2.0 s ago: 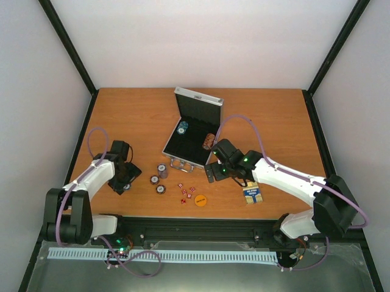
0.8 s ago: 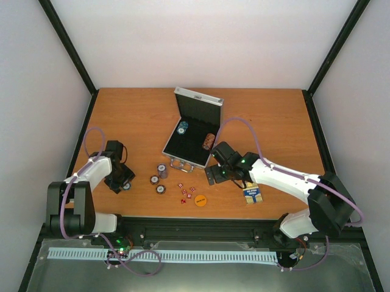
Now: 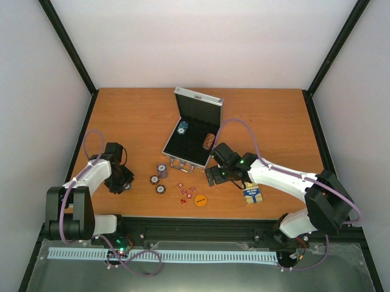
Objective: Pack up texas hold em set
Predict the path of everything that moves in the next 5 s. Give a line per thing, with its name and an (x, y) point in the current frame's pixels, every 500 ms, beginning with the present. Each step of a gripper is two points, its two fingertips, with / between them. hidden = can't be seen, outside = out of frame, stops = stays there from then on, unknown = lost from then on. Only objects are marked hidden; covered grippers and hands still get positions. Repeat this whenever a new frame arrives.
small blue chip stack: (126, 186) (126, 186) (126, 186) (126, 186) (126, 186) (126, 186) (126, 184) (126, 173) (129, 158) hidden hidden
robot's left gripper: (124, 189)/(130, 183) (121, 181)/(128, 175) (122, 190)/(133, 181) (124, 192)/(133, 184) (123, 192)/(133, 183) (122, 189)/(131, 182) (123, 187)/(130, 182) (122, 175)/(129, 170) (128, 157)/(135, 152) (143, 145)/(150, 142) (160, 136)/(167, 134)
robot's right gripper: (208, 177)/(229, 170) (208, 176)/(229, 170) (208, 176)/(229, 170) (209, 178)/(230, 171) (209, 178)/(229, 172) (208, 178)/(229, 172) (209, 179)/(230, 173) (209, 179)/(230, 173) (211, 177)/(232, 171) (219, 169)/(241, 166) (221, 167)/(243, 164)

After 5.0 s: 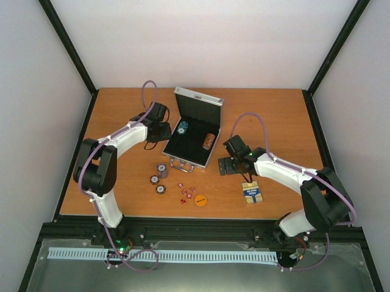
robot's left gripper: (161, 136)/(169, 134) (169, 132)/(176, 131) (178, 131)/(185, 131) (177, 131)/(185, 132) (176, 130)/(187, 131) (174, 130)/(189, 132) (168, 125)/(185, 126) (148, 138)/(165, 136) (149, 140)/(169, 137) (155, 136)/(174, 134) (157, 135)/(176, 133)
robot's right gripper: (222, 167)/(244, 164) (223, 167)/(245, 164) (225, 168)/(246, 166) (225, 169)/(247, 166) (225, 169)/(247, 166) (225, 169)/(246, 166) (225, 169)/(247, 166) (219, 165)/(240, 162) (214, 159)/(235, 155) stops

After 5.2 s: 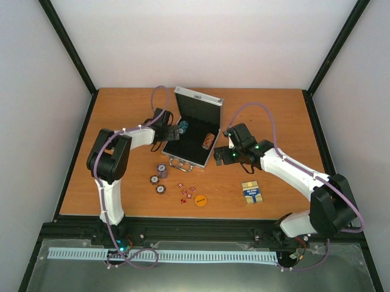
aluminum poker case: (193, 129) (193, 127) (193, 126) (194, 126) (195, 128) (199, 128) (203, 130) stops
small blue chip stack: (180, 131) (181, 128) (182, 127) (182, 127) (183, 129) (185, 131) (187, 133) (188, 135) (188, 135) (188, 135) hidden
robot's left gripper: (158, 134)/(176, 132) (159, 130)/(178, 128) (159, 131)/(177, 129) (161, 136)/(180, 135) (168, 142)/(186, 141) (173, 145)/(191, 145) (178, 149)/(196, 149) (178, 155)/(196, 155) (173, 153)/(192, 154) (152, 142)/(173, 139) (116, 147)/(136, 137)
robot's right gripper: (214, 156)/(236, 152) (215, 156)/(236, 152) (215, 156)/(236, 153) (215, 157)/(236, 153) (215, 158)/(237, 154) (216, 158)/(238, 155) (218, 159)/(239, 156) (219, 160)/(240, 157) (218, 161)/(240, 158) (204, 163)/(225, 157) (169, 167)/(188, 156)

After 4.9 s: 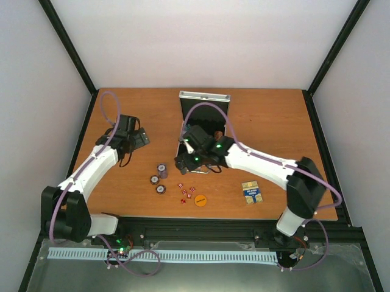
robot's left gripper: (122, 145)/(143, 137) (110, 153)/(129, 141) (112, 153)/(131, 141) (112, 153)/(132, 142) (113, 153)/(132, 142) (114, 154)/(134, 142) stops
robot's right gripper: (176, 166)/(196, 155) (160, 172)/(174, 163) (156, 175)/(170, 165) (160, 173)/(167, 168) (171, 171)/(179, 166) (192, 153)/(201, 149) (210, 152)/(219, 148) (215, 149)/(223, 146) (212, 152)/(220, 148) (210, 153)/(226, 147) (206, 150)/(227, 142)

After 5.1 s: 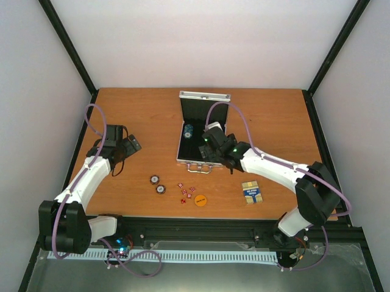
robot's left gripper: (116, 155)/(135, 143) (117, 155)/(135, 143) (117, 155)/(136, 144) (117, 156)/(136, 144) (118, 156)/(137, 145) (118, 157)/(137, 146) (107, 148)/(126, 134) (97, 149)/(118, 135) (97, 150)/(117, 135) stops
robot's right gripper: (205, 148)/(227, 140) (213, 156)/(233, 150) (216, 158)/(237, 153) (218, 158)/(239, 154) (215, 156)/(236, 151) (175, 179)/(192, 166) (158, 194)/(173, 179) (155, 196)/(169, 183) (155, 195)/(169, 183) (156, 194)/(168, 183) (156, 195)/(166, 186)

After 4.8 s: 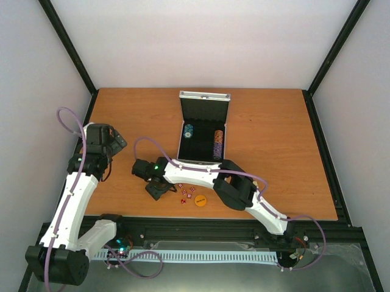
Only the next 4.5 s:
robot's left gripper: (97, 152)/(117, 137) (97, 153)/(118, 139) (97, 154)/(118, 139) (97, 154)/(118, 140) (97, 155)/(117, 140) (100, 159)/(120, 145) (117, 167)/(133, 155) (135, 154)/(147, 148) (144, 143)/(161, 144) (154, 139)/(173, 143)
robot's right gripper: (156, 195)/(167, 185) (156, 195)/(166, 186) (159, 192)/(167, 185) (161, 190)/(168, 184) (169, 185)/(176, 179) (170, 174)/(178, 169) (174, 156)/(182, 152) (171, 140)/(180, 137) (164, 129)/(173, 127) (161, 131)/(170, 130)

